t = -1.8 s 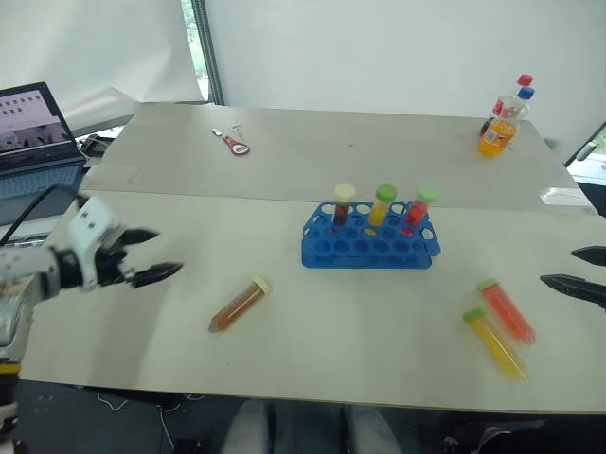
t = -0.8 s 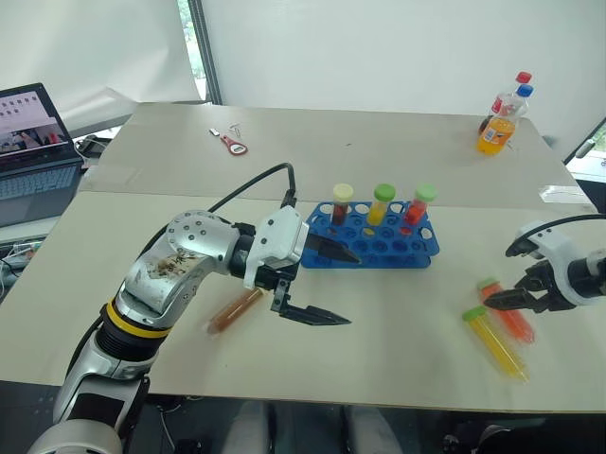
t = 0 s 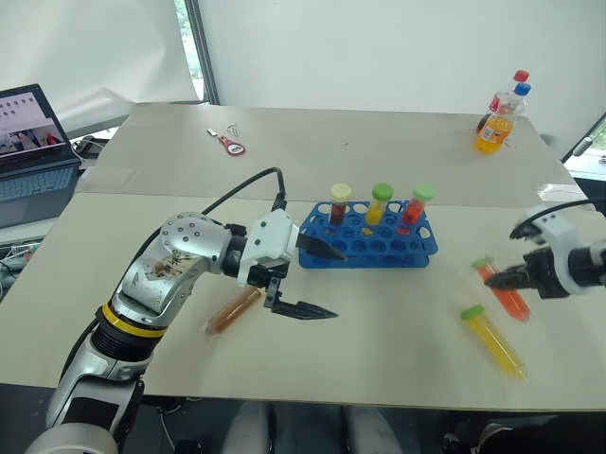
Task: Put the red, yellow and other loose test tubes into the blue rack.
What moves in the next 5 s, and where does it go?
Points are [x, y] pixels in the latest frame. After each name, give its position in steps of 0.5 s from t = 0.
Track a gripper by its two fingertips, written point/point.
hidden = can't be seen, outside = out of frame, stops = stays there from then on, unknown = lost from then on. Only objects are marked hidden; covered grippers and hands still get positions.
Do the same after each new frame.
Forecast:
red test tube with green cap: [501, 288] [460, 224] [437, 206] [431, 216] [427, 232] [426, 240] [426, 240] [426, 240] [426, 240] hidden hidden
yellow test tube with green cap: [494, 343] [494, 343] hidden hidden hidden [494, 343] [494, 343] [490, 340] [435, 295] [393, 242] [381, 219]
left gripper: [338, 316]/[347, 259] [341, 296]/[340, 244] [345, 289]/[339, 238] [346, 291]/[340, 239] [352, 291]/[346, 240] [358, 299]/[354, 246] [356, 325]/[360, 269] [349, 339]/[357, 282] [325, 304]/[324, 255] [315, 292]/[305, 246] [315, 294]/[303, 248]
right gripper: [484, 283]/[501, 272] [445, 218]/[467, 209] [424, 199]/[449, 194] [420, 207]/[444, 205] [416, 221]/[448, 220] [446, 267]/[488, 254] [472, 323]/[512, 304] [473, 340]/[500, 326] [419, 298]/[441, 285] [379, 241]/[402, 234] [369, 215]/[392, 212]

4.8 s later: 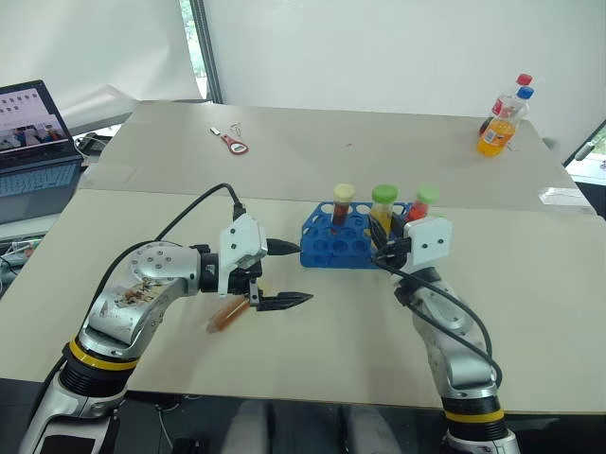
yellow test tube with green cap: [381, 219] [382, 219] [382, 236] [383, 239] [383, 239] [384, 240] [391, 241] stops
brown test tube with cream cap: [238, 306] [238, 306] [238, 306] [237, 305] [235, 301] [249, 289] [318, 243] [356, 215] [365, 222] [364, 224] [355, 230]
left gripper: [313, 296]/[302, 250] [317, 291]/[305, 245] [318, 266]/[298, 225] [287, 272]/[271, 237] [269, 287]/[255, 261] [270, 289]/[257, 270] [341, 239]/[327, 221] [377, 204]/[360, 190] [387, 213]/[370, 199] [383, 214]/[366, 201] [371, 223]/[351, 208]
right gripper: [368, 215]/[391, 211] [369, 215]/[393, 215] [357, 238]/[393, 234] [357, 274]/[387, 255] [353, 304]/[374, 273] [354, 326]/[369, 285] [376, 317]/[394, 279] [392, 308]/[419, 277] [387, 307]/[417, 279] [387, 302]/[418, 276] [389, 282]/[423, 259]

